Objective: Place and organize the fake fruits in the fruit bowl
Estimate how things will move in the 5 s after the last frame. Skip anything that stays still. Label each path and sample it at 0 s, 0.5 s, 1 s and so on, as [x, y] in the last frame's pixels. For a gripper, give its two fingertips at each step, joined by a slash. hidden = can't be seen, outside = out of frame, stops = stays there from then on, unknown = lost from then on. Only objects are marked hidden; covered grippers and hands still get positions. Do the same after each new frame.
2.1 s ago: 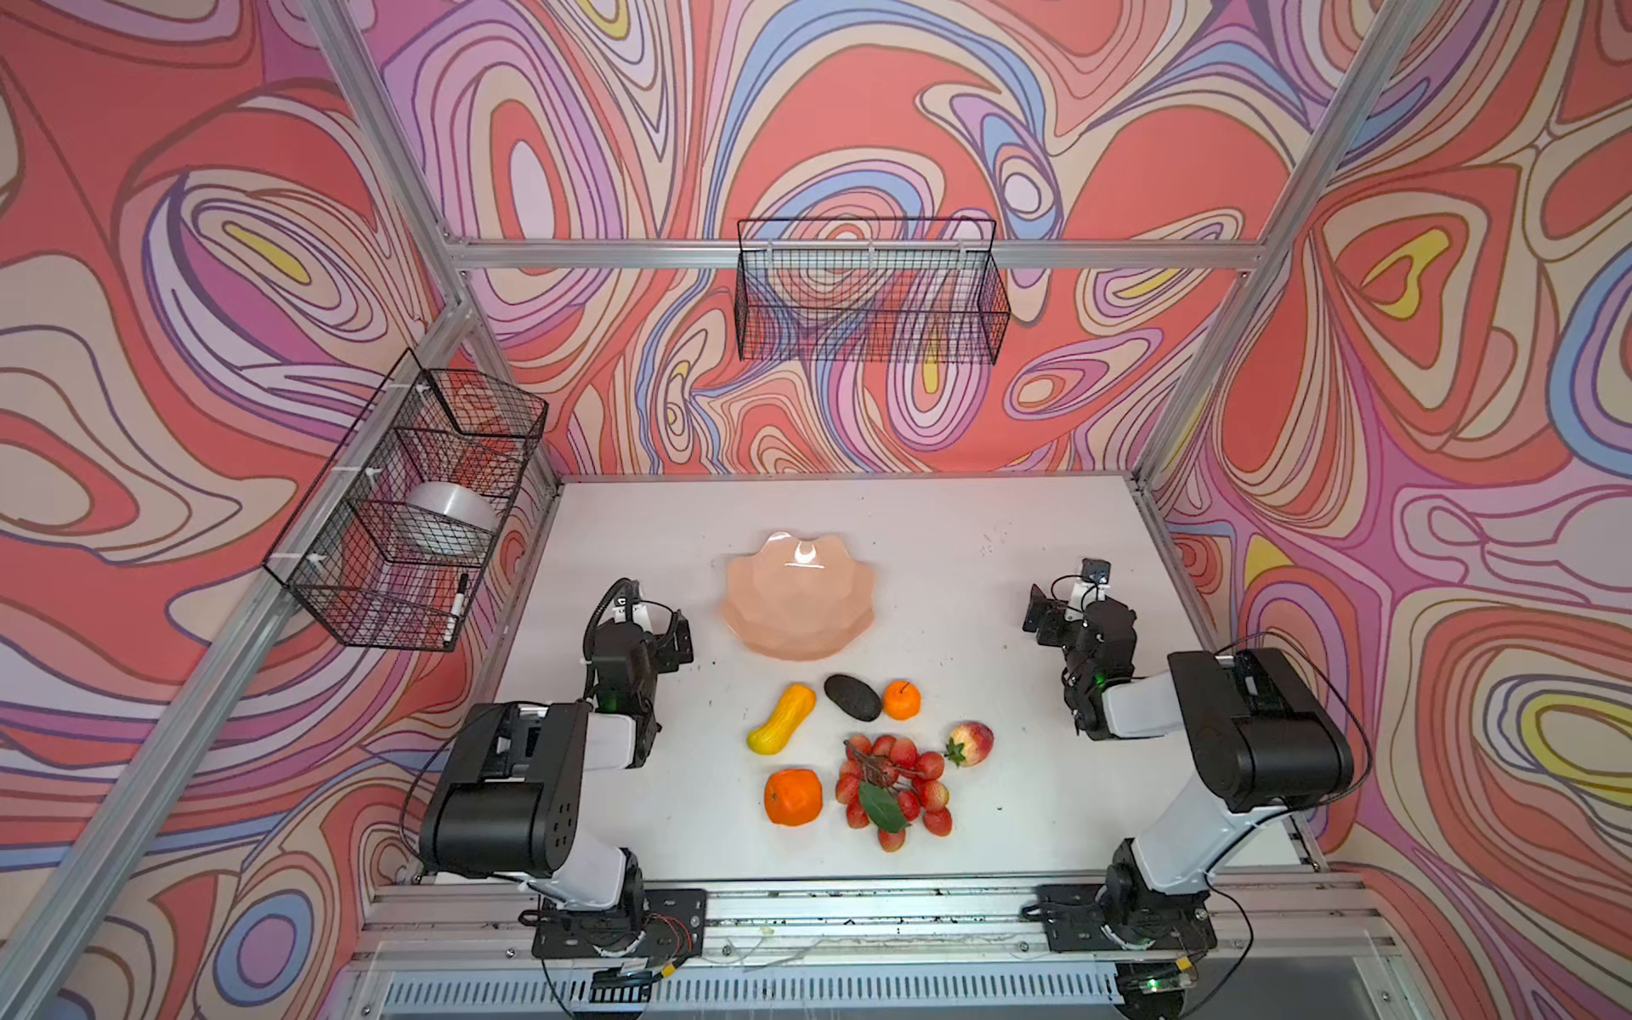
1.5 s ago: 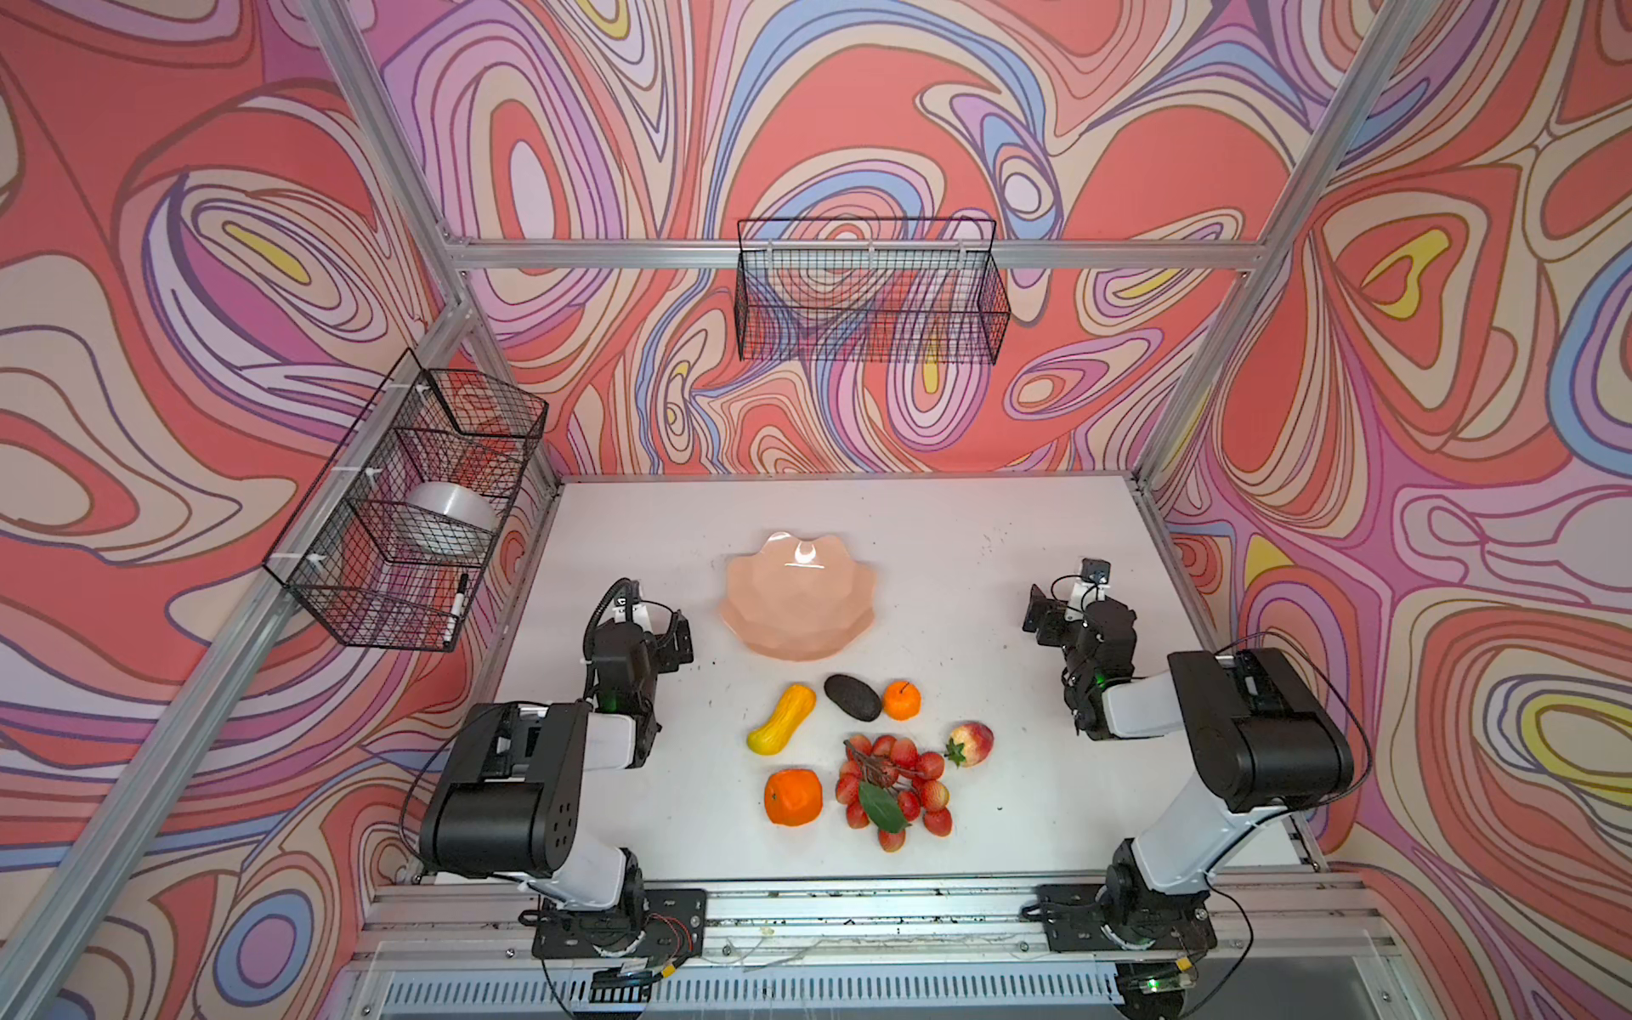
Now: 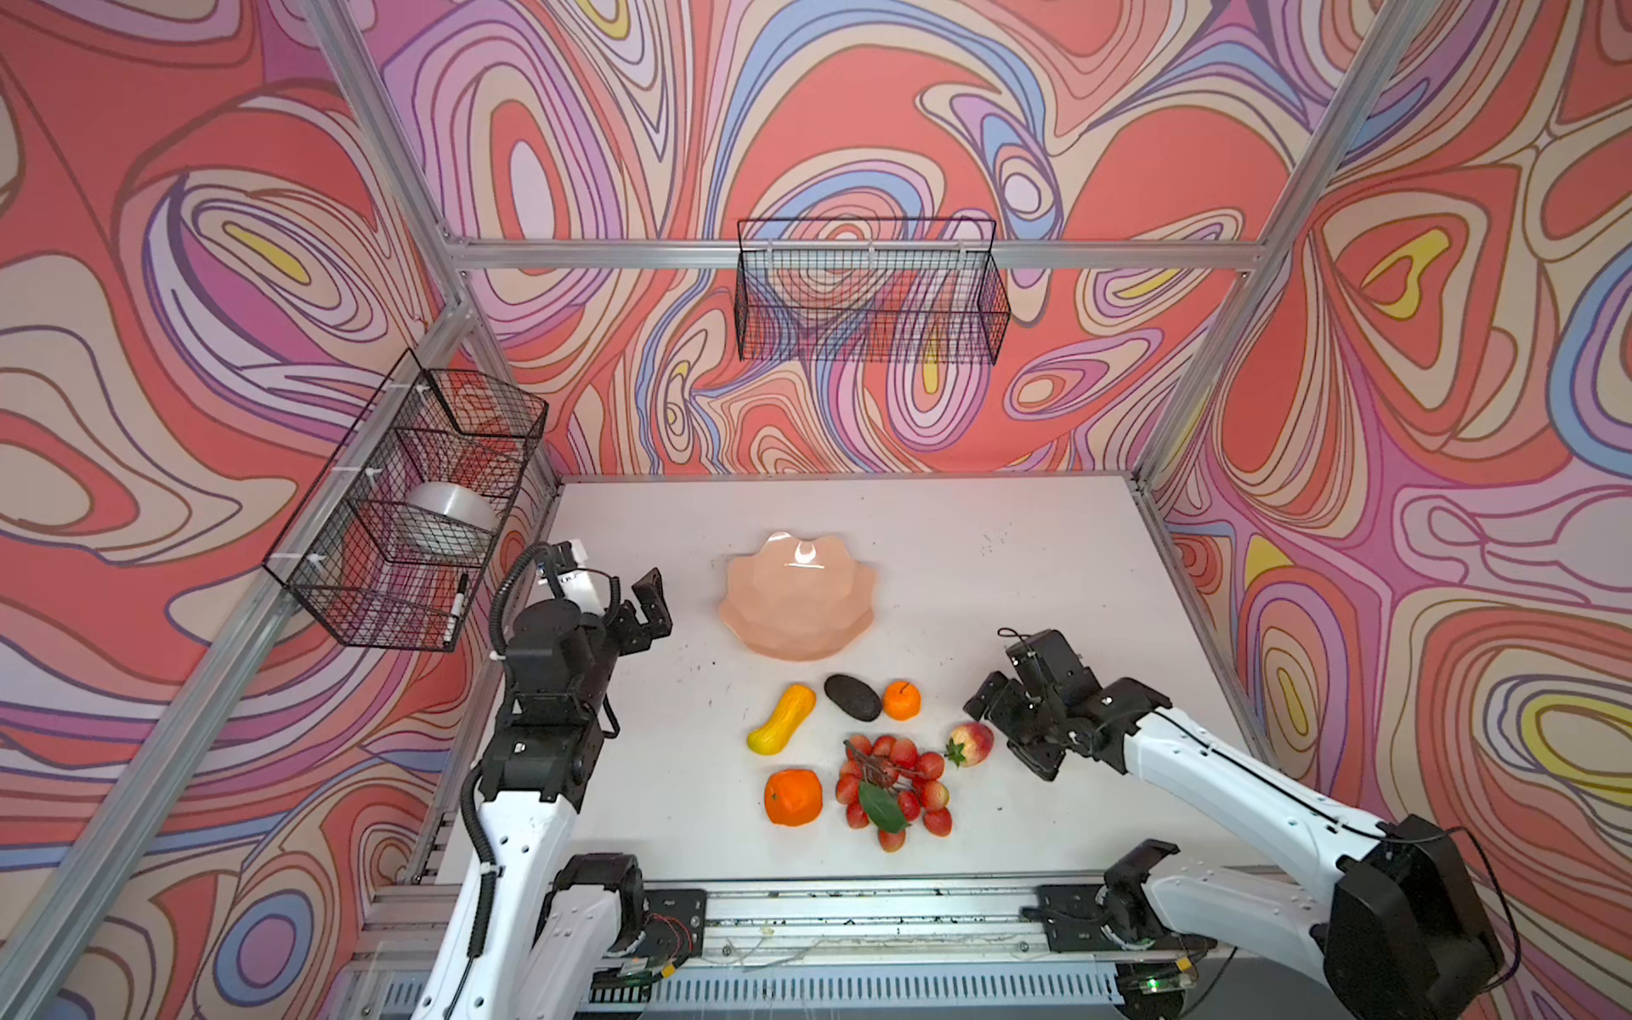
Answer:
red-yellow apple: [969, 742] [969, 745] [941, 640] hidden [806, 602] stops
yellow elongated fruit: [780, 717] [780, 717] [780, 717] [780, 717] [780, 717] [780, 717] [780, 717] [775, 722] [754, 694] [775, 612] [781, 598]
robot's left gripper: [584, 589]/[656, 573] [582, 589]/[654, 573] [581, 591]/[653, 574] [587, 610]/[658, 592] [624, 675]/[685, 655] [677, 694]/[736, 684] [739, 706]/[799, 715] [762, 716]/[793, 722] [725, 684]/[752, 688] [760, 594]/[784, 598] [769, 588]/[791, 589]
robot's right gripper: [966, 707]/[1013, 749] [949, 726]/[982, 759] [921, 623]/[949, 637] [810, 575]/[838, 575] [792, 601]/[818, 597] [781, 558]/[834, 552] [892, 559]/[950, 566] [924, 579]/[984, 591] [926, 581]/[985, 594] [921, 604]/[979, 616] [924, 642]/[981, 653]

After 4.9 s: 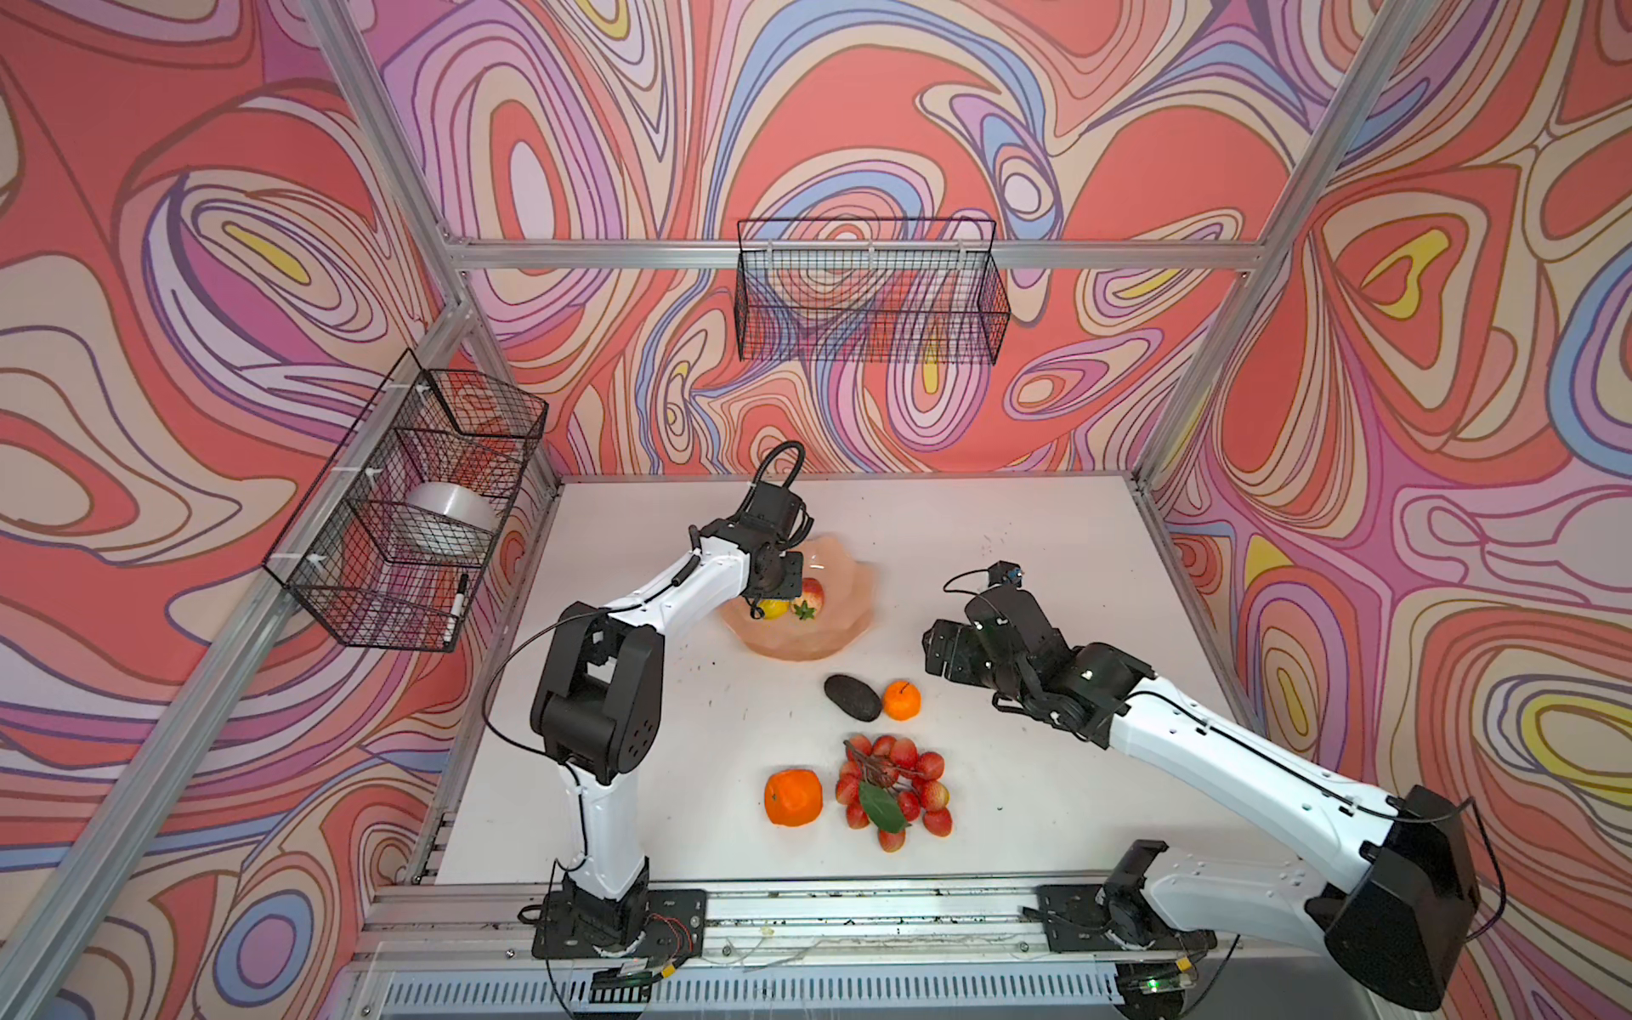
small orange: [900, 699] [901, 699] [904, 699] [905, 699] hidden hidden hidden [808, 630] stops
large orange: [793, 796] [793, 796] [793, 796] [793, 796] [793, 796] [793, 796] [793, 796] [793, 796] [795, 796] [788, 760] [769, 677]
robot's left gripper: [768, 582]/[790, 582] [769, 590]/[800, 591] [746, 549]/[796, 547] [657, 636]/[720, 625] [669, 700]/[726, 682] [709, 748]/[756, 731] [731, 767]/[777, 755] [744, 775]/[792, 767] [759, 784]/[811, 780] [766, 787]/[800, 785] [736, 652]/[774, 650]
robot's right gripper: [925, 638]/[982, 649] [918, 652]/[975, 663] [895, 680]/[945, 687] [893, 699]/[920, 704] [876, 601]/[905, 603] [813, 615]/[840, 609] [803, 629]/[830, 622] [797, 618]/[840, 609] [845, 584]/[899, 584] [864, 599]/[918, 603] [884, 612]/[939, 615]

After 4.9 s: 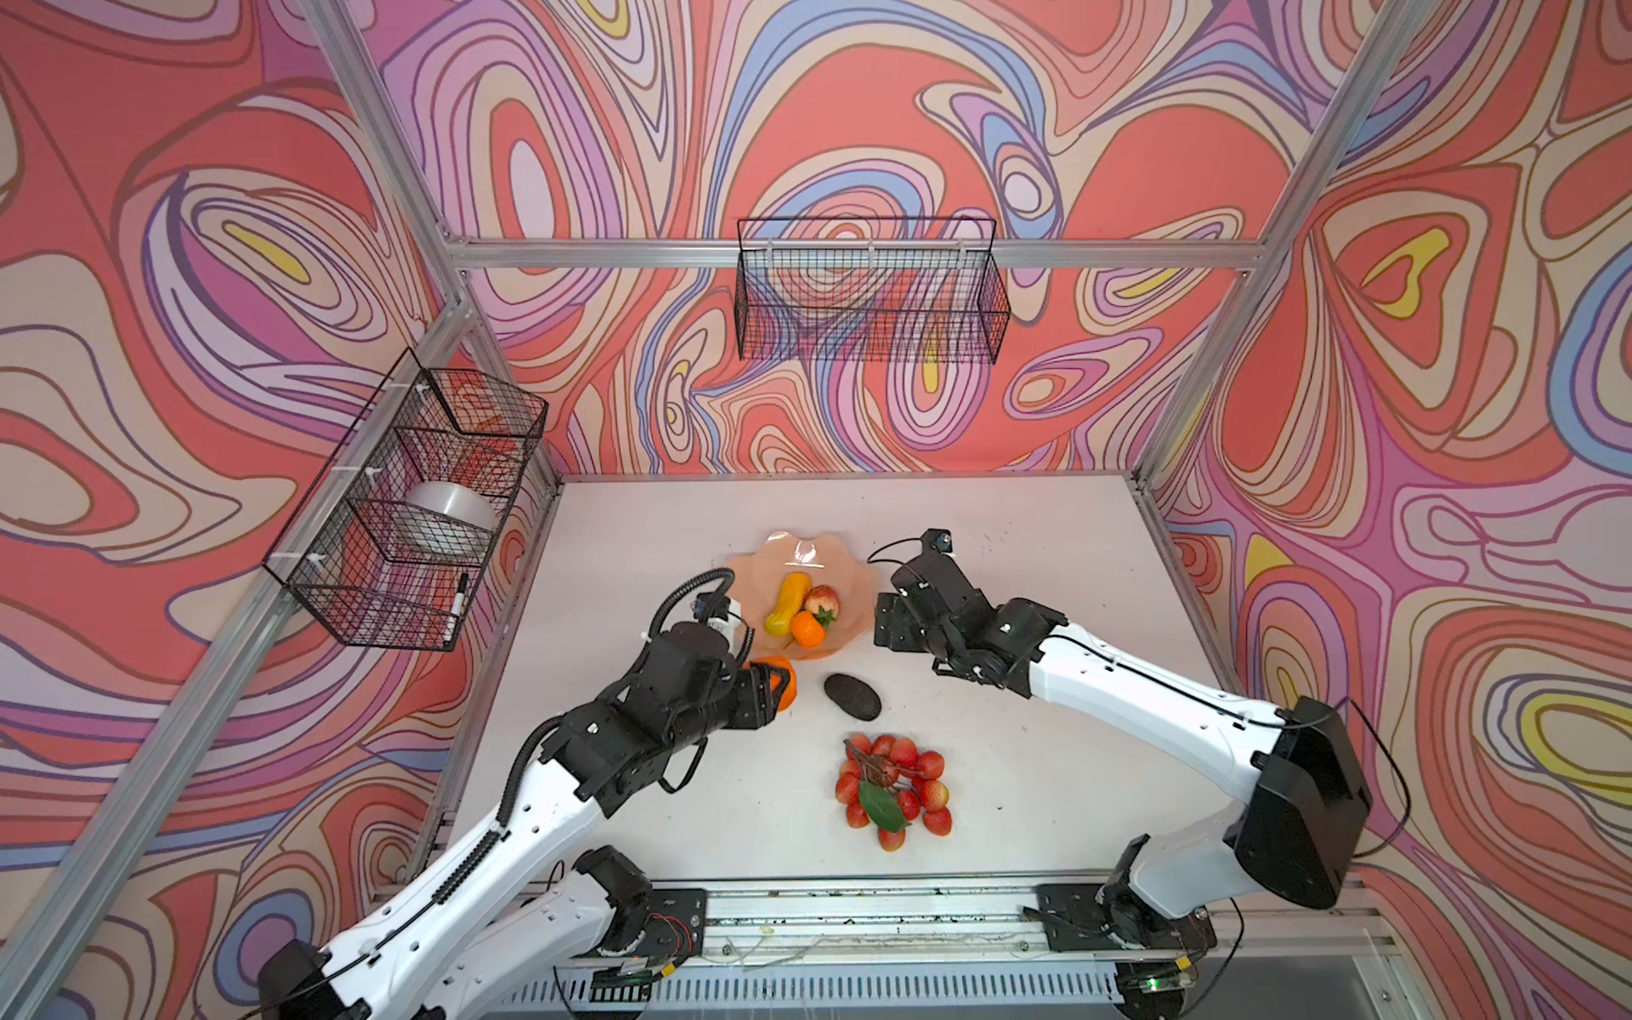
large orange: [770, 683] [764, 636] [757, 589] stops
dark avocado: [852, 696] [852, 696] [852, 696] [852, 696] [852, 696] [867, 692] [870, 650] [837, 589] [832, 582] stops
robot's left gripper: [745, 676]/[783, 675] [744, 568]/[781, 568] [741, 581]/[776, 581] [710, 535]/[768, 531] [647, 630]/[711, 620] [643, 671]/[703, 653] [656, 676]/[714, 660] [667, 678]/[723, 664] [674, 679]/[728, 666] [680, 692]/[732, 677] [689, 696]/[739, 683]
robot's right gripper: [877, 611]/[932, 614] [928, 629]/[984, 635] [934, 630]/[990, 635] [891, 666]/[941, 654] [834, 690]/[873, 671] [848, 699]/[870, 690] [882, 653]/[909, 646] [815, 577]/[840, 569] [828, 560]/[850, 549] [817, 572]/[845, 559] [843, 575]/[879, 562]

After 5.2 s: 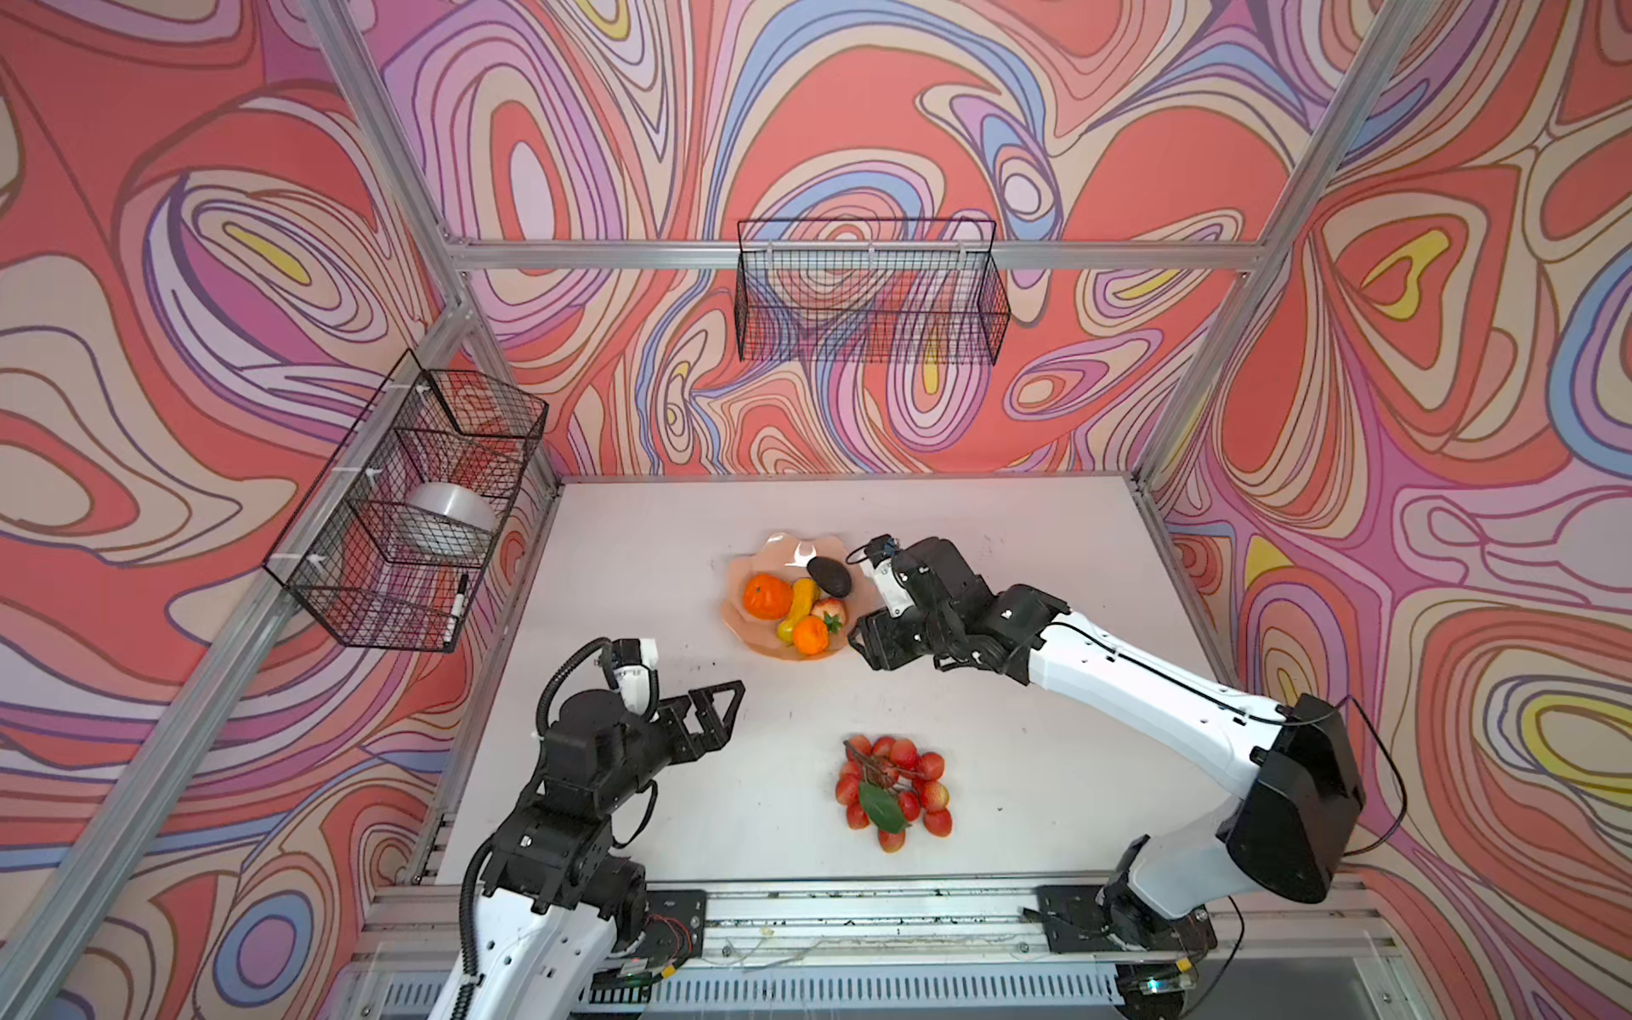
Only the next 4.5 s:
red berry bunch with green leaf: [893, 788] [893, 788] [888, 793] [871, 742] [844, 594] stops
robot's left gripper: [691, 699]/[740, 686] [694, 700]/[744, 688] [696, 701]/[746, 690] [717, 695]/[761, 690] [726, 677]/[767, 677] [726, 664]/[768, 662] [693, 644]/[746, 634] [622, 656]/[690, 648] [610, 633]/[673, 626] [612, 625]/[676, 617]
robot's right gripper: [849, 641]/[883, 626] [837, 757]/[867, 738] [841, 760]/[853, 753] [832, 693]/[833, 693] [825, 544]/[826, 544] [800, 552]/[800, 552] [797, 516]/[845, 503] [981, 555]/[1046, 555] [1043, 606]/[1103, 616] [1041, 584]/[1100, 594]

